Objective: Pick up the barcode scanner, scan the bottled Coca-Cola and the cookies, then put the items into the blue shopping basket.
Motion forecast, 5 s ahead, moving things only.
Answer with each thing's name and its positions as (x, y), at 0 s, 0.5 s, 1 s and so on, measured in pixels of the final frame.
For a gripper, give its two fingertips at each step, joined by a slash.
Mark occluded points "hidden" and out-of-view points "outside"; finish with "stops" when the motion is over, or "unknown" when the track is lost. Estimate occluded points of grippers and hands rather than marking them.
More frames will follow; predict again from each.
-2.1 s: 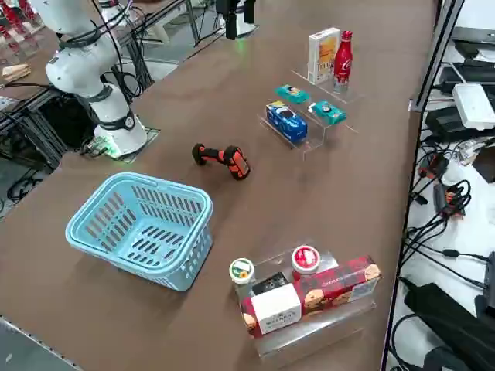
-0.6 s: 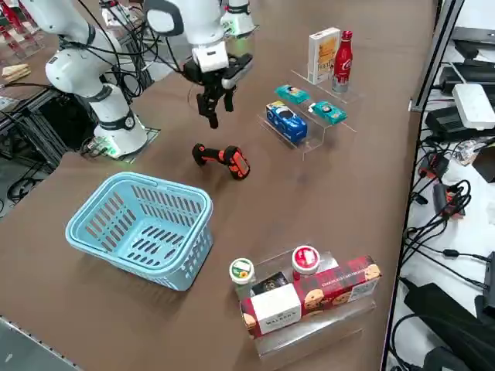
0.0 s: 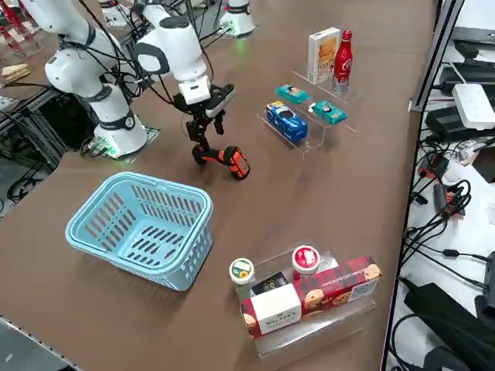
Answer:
orange and black barcode scanner: (224, 160) (224, 160) (224, 161) (227, 153) (236, 120) (255, 91) (283, 63) (286, 70) (288, 76) (291, 83) (293, 83)
gripper: (206, 150)/(221, 134) (209, 162)/(223, 146) (212, 167)/(223, 153) (217, 165)/(223, 157) (225, 146)/(231, 138) (250, 67)/(256, 55) (270, 70)/(274, 55) (282, 81)/(285, 67) (283, 86)/(286, 73) (284, 86)/(286, 73) (288, 86)/(289, 74)

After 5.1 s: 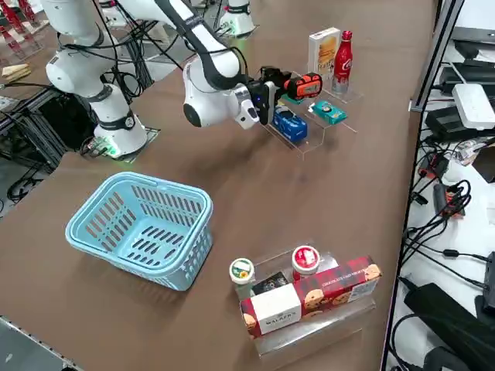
orange and black barcode scanner: (294, 83) (295, 83) (297, 82) (298, 81) (294, 79) (289, 77) (286, 78) (287, 86) (268, 112) (254, 124) (240, 136)
gripper: (288, 87)/(290, 75) (289, 91)/(290, 79) (290, 90)/(291, 78) (293, 84)/(294, 72) (285, 81)/(286, 69) (283, 80)/(283, 68) (278, 83)/(278, 70) (273, 96)/(277, 82) (261, 118)/(266, 108) (247, 135)/(254, 128) (232, 143)/(238, 137)

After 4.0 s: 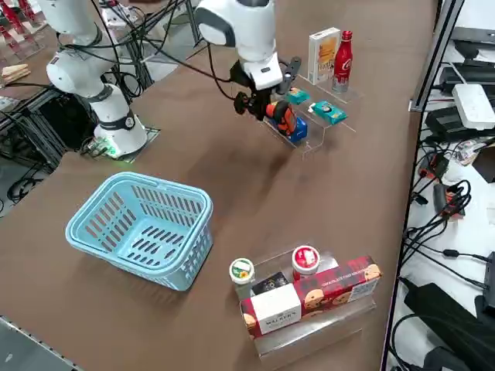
orange and black barcode scanner: (268, 112) (254, 124) (240, 136) (226, 148) (225, 150) (223, 153) stops
gripper: (261, 118)/(266, 108) (247, 135)/(254, 128) (232, 143)/(238, 137) (219, 151)/(226, 145) (212, 157)/(224, 146) (221, 146)/(236, 133) (260, 73)/(275, 59) (304, 41)/(313, 25) (334, 32)/(338, 16) (348, 35)/(350, 19) (349, 43)/(351, 27)

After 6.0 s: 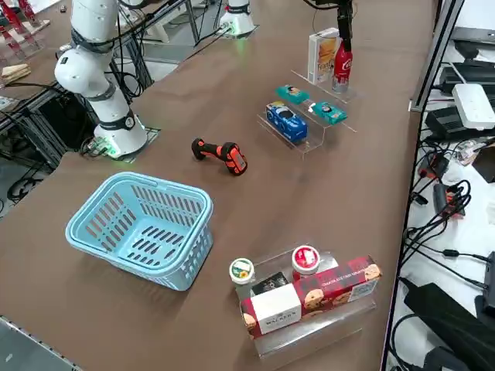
red Coca-Cola bottle: (343, 64) (343, 63) (343, 62) (325, 64) (291, 69) (254, 84) (207, 134) (160, 183) (141, 215) (149, 229) (158, 243)
gripper: (349, 49)/(350, 37) (348, 48)/(350, 37) (349, 47)/(350, 40) (343, 48)/(344, 41) (321, 47)/(320, 41) (257, 56)/(257, 48) (174, 111)/(177, 101) (127, 180)/(131, 168) (146, 212)/(148, 200) (152, 232)/(154, 220) (153, 234)/(157, 209)

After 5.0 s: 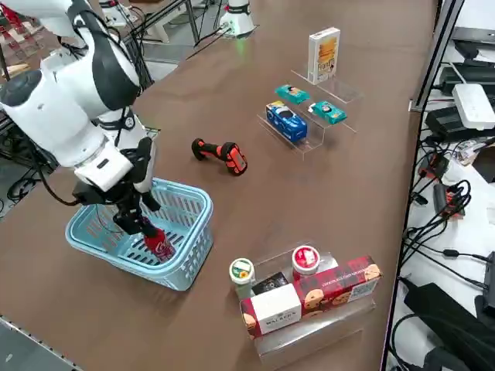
gripper: (153, 234)/(157, 209) (181, 172)/(180, 143) (256, 63)/(250, 45) (299, 23)/(294, 10) (329, 19)/(320, 8) (330, 28)/(321, 17) (330, 33)/(320, 22) (331, 34)/(321, 25) (331, 43)/(321, 34) (329, 44)/(325, 40) (325, 40)/(322, 36)

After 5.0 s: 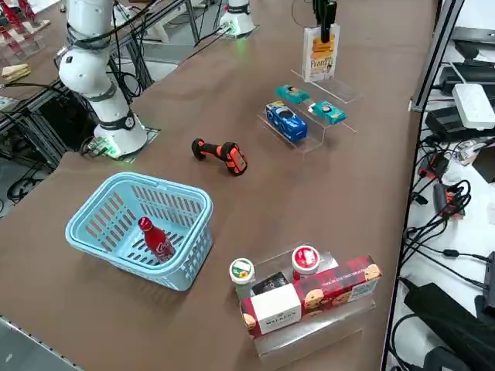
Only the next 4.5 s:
white and yellow cookie box: (320, 53) (253, 75) (198, 113) (154, 165) (122, 206) (128, 213) (136, 215) (142, 217) stops
gripper: (325, 40)/(322, 36) (271, 46)/(270, 40) (164, 110)/(167, 100) (113, 173)/(119, 162) (115, 205)/(120, 193) (124, 215)/(129, 203) (124, 220)/(135, 194) (139, 170)/(149, 140) (187, 85)/(195, 62) (213, 43)/(227, 25)

